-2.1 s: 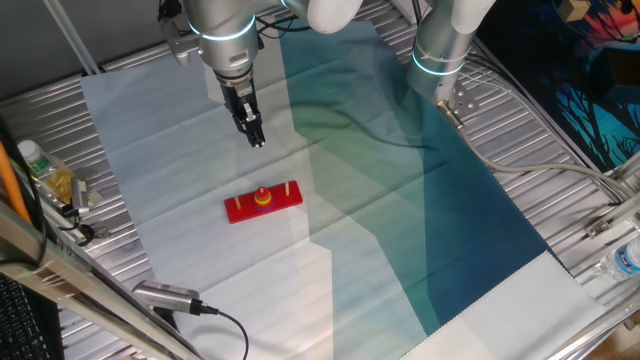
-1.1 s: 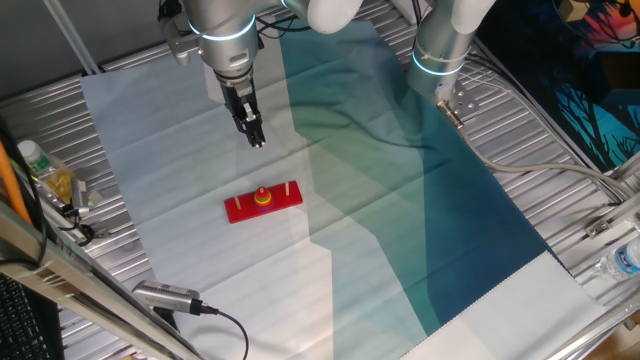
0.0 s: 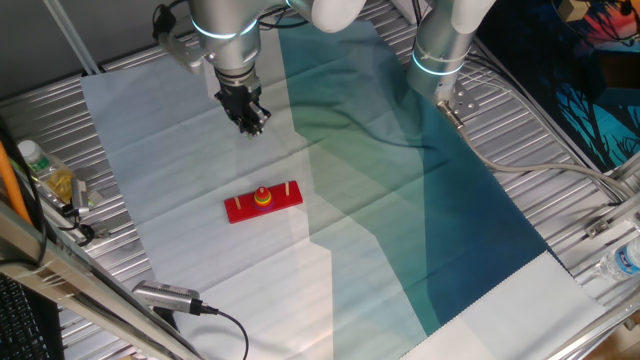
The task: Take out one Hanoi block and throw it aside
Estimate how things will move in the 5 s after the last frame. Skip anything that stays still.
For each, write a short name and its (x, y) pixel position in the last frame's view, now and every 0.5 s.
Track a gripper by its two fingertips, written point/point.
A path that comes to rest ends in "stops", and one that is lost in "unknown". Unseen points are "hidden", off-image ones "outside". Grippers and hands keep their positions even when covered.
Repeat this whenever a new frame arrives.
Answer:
gripper: (254, 141)/(241, 132) (248, 137)/(247, 137) (248, 141)/(248, 141) (249, 147)/(249, 147) (247, 150)/(247, 150) (245, 154)/(245, 154) (249, 161)/(239, 156) (254, 171)/(233, 159) (254, 178)/(234, 165) (253, 183)/(236, 167) (252, 189)/(239, 171)

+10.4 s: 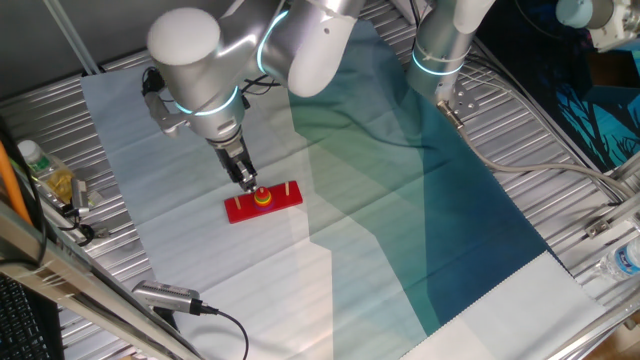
gripper: (248, 191)/(239, 179) (248, 194)/(239, 181) (251, 192)/(242, 180) (251, 192)/(243, 180) (251, 193)/(242, 181) (250, 191)/(244, 182) (249, 190)/(245, 184) (249, 189)/(245, 183) (249, 190)/(244, 183) (254, 195)/(242, 177) (263, 200)/(251, 182)

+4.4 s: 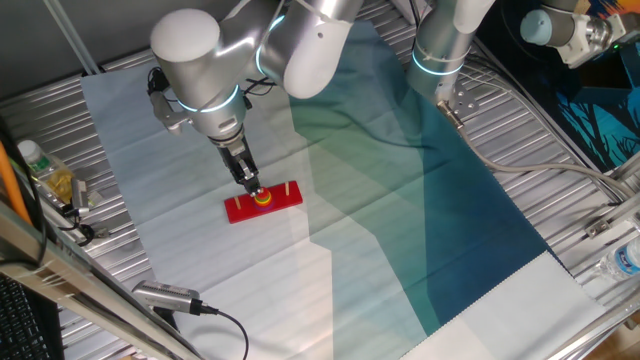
gripper: (253, 194)/(242, 177) (261, 199)/(249, 181) (268, 199)/(256, 182) (269, 198)/(261, 186) (270, 197)/(261, 185) (270, 197)/(261, 185) (268, 195)/(263, 189) stops

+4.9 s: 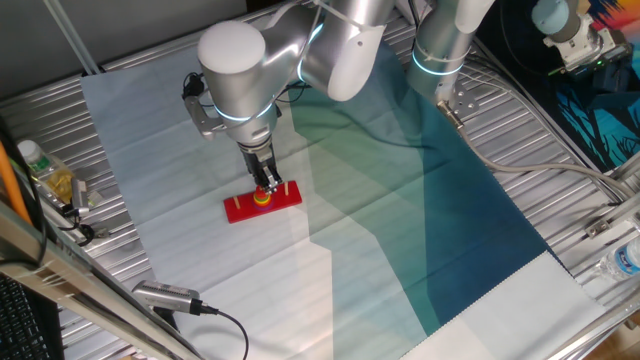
small red Hanoi ring: (261, 190) (257, 185) (254, 180) (250, 176) (245, 172) (245, 174) stops
gripper: (268, 193)/(264, 187) (268, 190)/(264, 184) (263, 184)/(259, 178) (254, 175)/(250, 170) (251, 176)/(247, 171) (251, 178)/(247, 173) stops

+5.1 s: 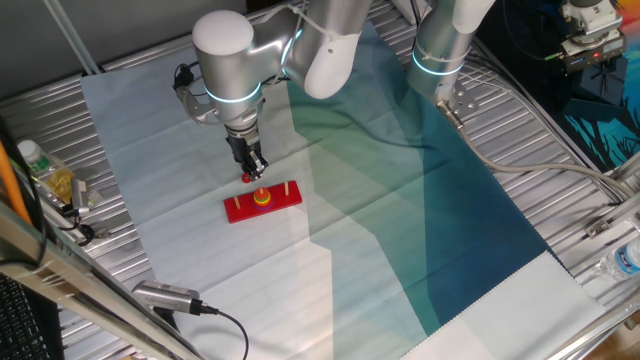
gripper: (253, 182)/(249, 177) (253, 184)/(249, 179) (254, 183)/(249, 178) (254, 183)/(249, 178) (255, 184)/(248, 177) (255, 183)/(246, 173) (256, 175)/(246, 165) (258, 169)/(248, 159) (258, 163)/(253, 157) (254, 162)/(254, 162) (249, 171)/(249, 171)

